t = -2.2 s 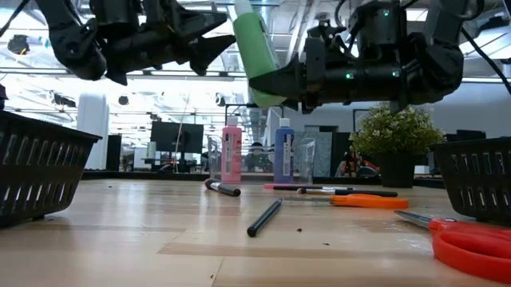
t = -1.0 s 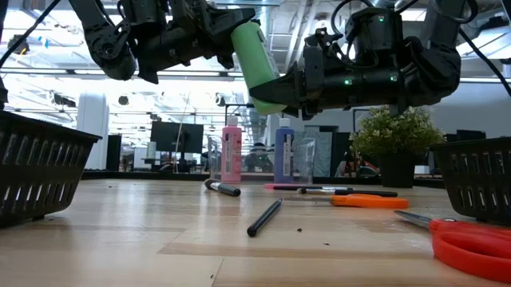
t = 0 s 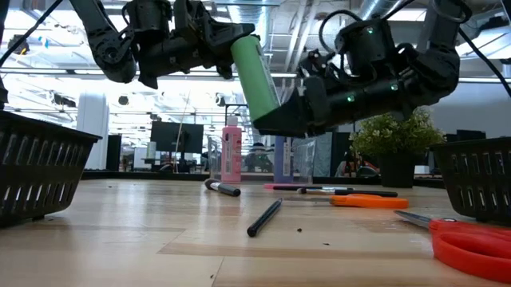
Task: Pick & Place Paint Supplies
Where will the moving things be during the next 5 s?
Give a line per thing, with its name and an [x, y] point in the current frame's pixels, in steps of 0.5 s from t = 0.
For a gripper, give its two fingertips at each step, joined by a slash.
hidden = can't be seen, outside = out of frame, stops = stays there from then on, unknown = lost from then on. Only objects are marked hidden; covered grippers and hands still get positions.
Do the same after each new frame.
green paint bottle: [255, 77] [263, 79] [275, 84] [259, 108] [260, 141] [259, 146] [258, 146] [257, 149] stops
robot's left gripper: [258, 35]/[255, 28] [262, 46]/[260, 40] [275, 54]/[275, 51] [264, 81]/[267, 79] [270, 113]/[272, 112] [268, 119]/[270, 118] [266, 123]/[269, 122] [266, 124]/[269, 122] [267, 116]/[270, 114] [266, 113]/[269, 111] [267, 108]/[270, 106]
robot's right gripper: [255, 125]/[260, 131] [318, 87]/[316, 98] [352, 89]/[349, 98] stops

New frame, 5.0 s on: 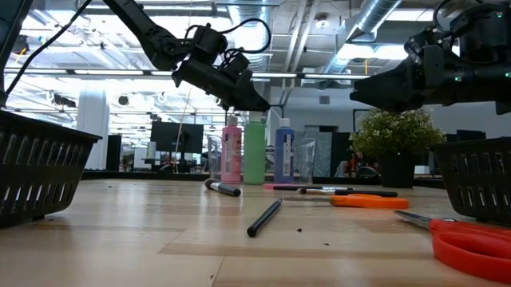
thin black paintbrush: [347, 192] [347, 192] [347, 192] [347, 192] [347, 192] [350, 193] [356, 187] [369, 146] [432, 92] [483, 65] hidden
robot's left gripper: [267, 108]/[270, 106] [265, 72]/[267, 69] [208, 42]/[207, 35] [184, 62]/[181, 55] stops
robot's right gripper: [352, 86]/[349, 96] [352, 86]/[349, 96] [321, 108]/[319, 115] [337, 152]/[328, 156] [336, 196]/[330, 193] [343, 205]/[343, 204] [338, 191]/[338, 191] [328, 140]/[328, 140] [410, 78]/[410, 78] outside outside

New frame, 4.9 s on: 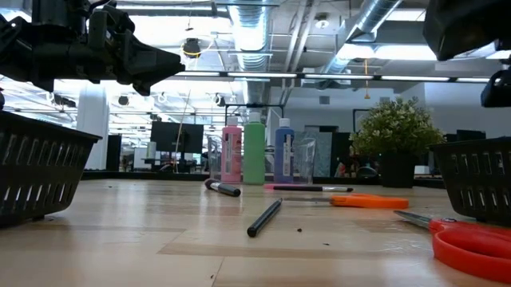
thin black paintbrush: [313, 189] [313, 189] [313, 189] [313, 189] [313, 189] [313, 189] [313, 189] [314, 189] [318, 190] [324, 181] [332, 133]
robot's right gripper: outside outside outside [357, 117]/[352, 117] [280, 138]/[281, 139] [319, 174]/[317, 173] [321, 180]/[318, 178] [319, 196]/[317, 193] [327, 199]/[327, 199] [323, 179]/[322, 179] [332, 132]/[332, 132]

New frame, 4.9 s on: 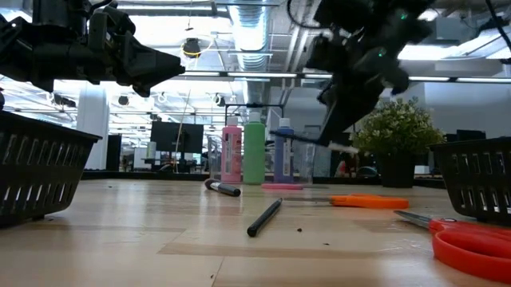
thin black paintbrush: [315, 142] [402, 98] hidden hidden hidden hidden hidden hidden hidden hidden hidden
robot's left gripper: [184, 68]/[181, 61] [184, 68]/[181, 61] [184, 68]/[181, 61] [184, 68]/[181, 61] [184, 68]/[181, 61] [184, 68]/[181, 61] [188, 108]/[183, 104] [215, 150]/[202, 156] [228, 173]/[211, 182] [222, 189]/[210, 194] [220, 191]/[218, 192]
robot's right gripper: [322, 141]/[322, 141] [397, 92]/[397, 92] outside outside outside [417, 80]/[409, 99] [309, 74]/[308, 82] [292, 100]/[293, 106] [309, 113]/[305, 118] [321, 112]/[313, 117] [323, 108]/[314, 114]

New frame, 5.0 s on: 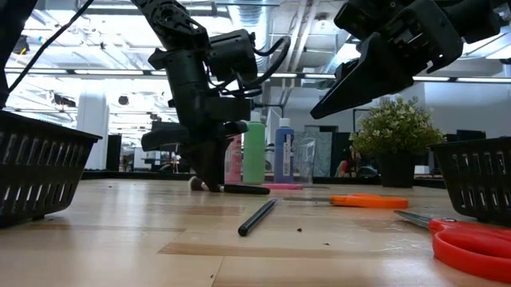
thick black paintbrush: [229, 188] [241, 171] [247, 107] [255, 54] [274, 48] [293, 41] [292, 39] [287, 38] [285, 48] [270, 95] [256, 143]
robot's left gripper: [220, 191]/[218, 192] [237, 170]/[235, 171] [234, 101]/[234, 101] [259, 63]/[259, 62] [285, 53]/[286, 52] [296, 46]/[297, 45] [296, 47]/[296, 47] [296, 46]/[297, 45] [297, 45]/[297, 45] [296, 48]/[296, 48] [293, 65]/[293, 65]
robot's right gripper: [323, 108]/[314, 114] [303, 104]/[300, 110] [307, 57]/[305, 68] [299, 28]/[297, 41] [293, 29]/[293, 41] [293, 30]/[292, 40] [292, 33]/[292, 33] [292, 33]/[292, 33] [292, 33]/[292, 33] [291, 41]/[291, 41] [280, 62]/[280, 69]

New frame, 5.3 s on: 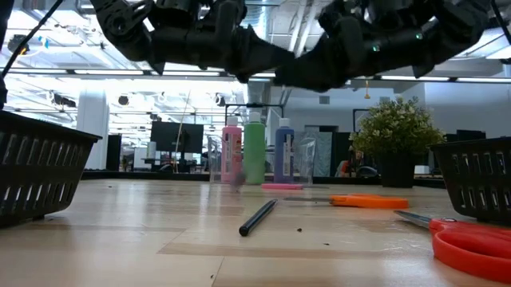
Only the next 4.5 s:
thick black paintbrush: [248, 171] [248, 178] [248, 184] [248, 185] [259, 186] [253, 185] [242, 183] stops
robot's left gripper: [294, 56]/[294, 56] [233, 95]/[233, 95] [253, 161]/[254, 159] [246, 180]/[251, 179] [245, 202]/[248, 203] [235, 183]/[235, 183] [237, 152]/[237, 152] [233, 169]/[234, 171] [246, 172]/[246, 172] [238, 180]/[238, 180]
robot's right gripper: [274, 72]/[274, 80] [290, 122]/[289, 124] [294, 126]/[294, 130] [310, 145]/[311, 142] [313, 145]/[313, 142] [311, 138]/[310, 136] [340, 61]/[335, 67] [338, 71]/[336, 76] [338, 79]/[335, 84] [338, 79]/[335, 84]

